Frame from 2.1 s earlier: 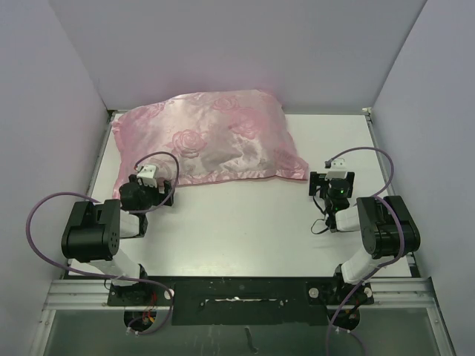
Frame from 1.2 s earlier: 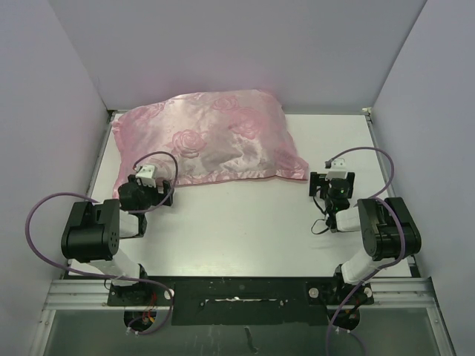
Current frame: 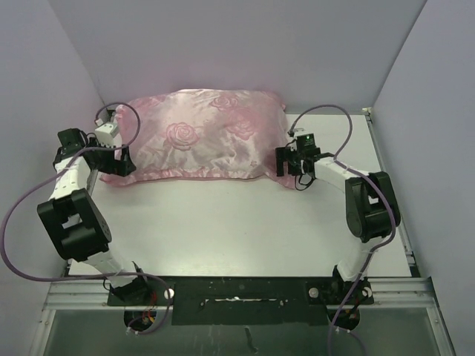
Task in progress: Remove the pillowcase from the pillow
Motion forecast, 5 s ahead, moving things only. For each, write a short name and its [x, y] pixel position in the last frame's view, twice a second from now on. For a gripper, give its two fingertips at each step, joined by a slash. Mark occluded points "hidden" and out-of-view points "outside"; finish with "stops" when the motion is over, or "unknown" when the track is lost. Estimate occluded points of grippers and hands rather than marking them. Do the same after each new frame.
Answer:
pink pillowcase: [203, 136] [201, 136] [203, 140] [219, 150] [228, 156] [229, 157] [229, 157] [226, 158] [217, 165] [224, 194] [232, 194]
robot's left gripper: [117, 163]/[137, 168] [140, 177]/[143, 178] [140, 178]/[140, 178] [126, 181]/[143, 193] [141, 188]/[155, 200] [143, 188]/[155, 197] [138, 186]/[154, 196] [151, 195]/[151, 195] [133, 169]/[133, 169] [127, 148]/[127, 148] [142, 144]/[159, 149]
robot's right gripper: [276, 172]/[298, 170] [271, 178]/[277, 177] [277, 185]/[277, 185] [298, 195]/[298, 195] [312, 199]/[312, 199] [311, 196]/[311, 196] [309, 196]/[309, 196] [306, 191]/[306, 191] [309, 182]/[309, 182] [330, 163]/[330, 163] [306, 155]/[321, 157]

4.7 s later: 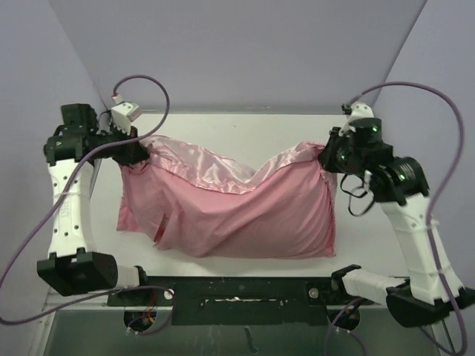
pink pillowcase: [231, 204] [233, 187] [235, 179] [235, 179] [235, 180] [237, 181] [239, 182] [224, 171] [205, 156] [188, 143] [197, 155]
white pillow: hidden hidden hidden [235, 179] [235, 180] [237, 181] [239, 182] [224, 172] [205, 157] [188, 145] [198, 156]
robot's left gripper: [148, 155]/[148, 155] [140, 139]/[160, 146] [161, 158]/[175, 164] [168, 167]/[175, 170] [158, 163]/[160, 163] [149, 161]/[163, 164] [156, 165]/[163, 167] [164, 160]/[164, 160] [173, 118]/[173, 118] [182, 84]/[182, 84] [197, 98]/[197, 98]
robot's right gripper: [318, 157]/[318, 157] [306, 143]/[331, 145] [246, 166]/[271, 157] [233, 176]/[254, 169] [246, 178]/[262, 175] [245, 179]/[265, 176] [251, 181]/[271, 177] [289, 193]/[313, 192] [260, 217]/[279, 215] [208, 189]/[228, 189] [211, 183]/[232, 175]

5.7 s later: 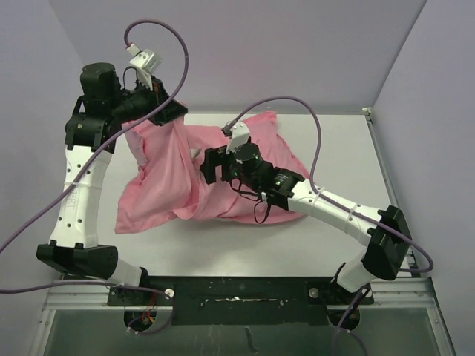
pink pillowcase: [208, 171] [223, 159] [223, 166] [224, 166] [224, 162] [225, 158] [225, 142] [231, 101] [220, 91] [216, 105] [224, 109]
white pillow: [210, 171] [223, 160] [223, 166] [223, 166] [223, 162] [223, 159] [224, 144] [230, 108] [221, 99] [217, 111] [224, 115]
robot's left gripper: [187, 109]/[187, 109] [150, 123]/[150, 123] [150, 155]/[165, 155] [138, 160]/[153, 162] [127, 165]/[145, 169] [155, 161]/[155, 161] [163, 106]/[163, 106] [228, 81]/[228, 81] [233, 99]/[233, 99] [234, 117]/[234, 117] [244, 124]/[244, 124]
robot's right gripper: [202, 168]/[225, 159] [245, 173]/[268, 170] [241, 188]/[263, 183] [237, 190]/[260, 186] [236, 192]/[258, 187] [254, 184]/[278, 181] [290, 227]/[311, 228] [232, 192]/[250, 194] [206, 160]/[222, 163] [244, 184]/[263, 179] [231, 156]/[256, 138]

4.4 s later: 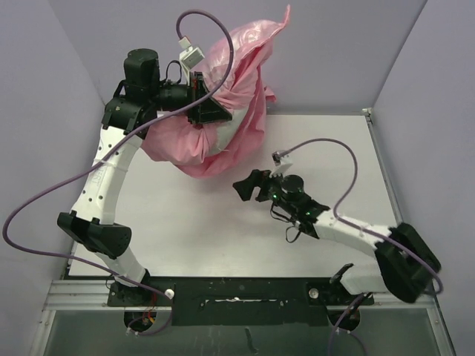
pink pillowcase: [214, 104] [222, 108] [226, 111] [228, 115] [230, 118] [229, 124] [232, 126] [217, 132] [223, 132] [246, 131] [255, 142]
white pillow: [215, 111] [222, 115] [226, 118] [228, 120] [231, 123] [232, 129] [236, 131] [216, 134] [219, 134] [242, 134] [251, 144]
robot's left gripper: [233, 117]/[233, 117] [244, 123]/[244, 123] [243, 128]/[243, 128] [241, 131]/[241, 131] [219, 117]/[219, 117] [204, 115]/[204, 115] [201, 117]/[201, 117] [187, 110]/[189, 112] [198, 113]/[198, 113] [242, 103]/[242, 103] [256, 120]/[256, 120]
robot's right gripper: [234, 185]/[252, 181] [239, 161]/[263, 146] [223, 153]/[246, 129] [220, 130]/[223, 126] [227, 136]/[228, 135] [230, 144]/[230, 143] [249, 156]/[250, 156] [259, 140]/[259, 140] [257, 158]/[270, 152] [218, 228]/[229, 202] [225, 158]/[240, 129]

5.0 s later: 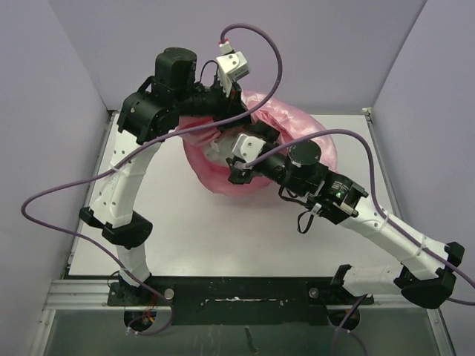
pink pillowcase: [256, 142] [257, 143] [254, 145] [260, 155] [265, 147] [263, 139] [263, 136] [262, 134] [263, 135] [261, 133] [259, 144]
white pillow: [252, 145] [253, 145] [252, 147] [258, 157] [262, 150] [260, 142] [259, 140] [256, 137] [257, 137] [253, 138] [248, 149]
robot's left gripper: [256, 120]/[256, 120] [257, 124]/[257, 124] [254, 130]/[254, 130] [236, 118]/[237, 119] [214, 112]/[227, 137] [201, 125]/[213, 157] [211, 110]/[223, 135] [217, 104]/[218, 105] [212, 91]/[213, 91] [201, 76]/[201, 77] [217, 84]/[217, 84]
robot's right gripper: [225, 159]/[239, 130] [226, 162]/[234, 133] [229, 145]/[229, 144] [239, 162]/[240, 161] [238, 152]/[239, 151] [233, 133]/[234, 132] [233, 133]/[233, 133] [231, 133]/[232, 132] [237, 138]/[238, 138] [246, 150]/[247, 149] [236, 158]/[237, 157]

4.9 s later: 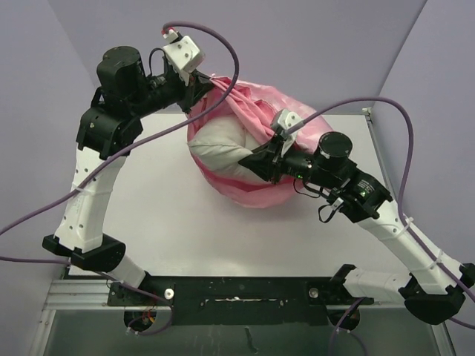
pink pillowcase: [261, 142] [246, 158] [237, 164] [230, 162] [226, 164] [226, 163] [227, 162] [226, 161] [229, 162] [233, 159] [232, 159]
white pillow: [250, 148] [238, 158] [229, 161] [221, 159] [216, 163] [218, 164] [220, 163] [220, 162] [223, 162] [227, 161] [227, 163]
robot's left gripper: [215, 83]/[215, 83] [216, 109]/[229, 121] [146, 76]/[164, 85] [147, 91]/[158, 123] [187, 102]/[200, 133] [192, 130]/[192, 132] [191, 128]/[192, 129] [193, 132]/[194, 133] [194, 149]/[195, 150] [200, 168]/[200, 169] [201, 177]/[201, 178]
robot's right gripper: [238, 161]/[239, 160] [235, 132]/[235, 131] [239, 121]/[240, 120] [223, 115]/[223, 114] [196, 130]/[196, 129] [196, 139]/[200, 129] [256, 119]/[275, 103] [267, 115]/[279, 107] [275, 99]/[280, 97] [292, 85]/[294, 84] [300, 85]/[301, 85]

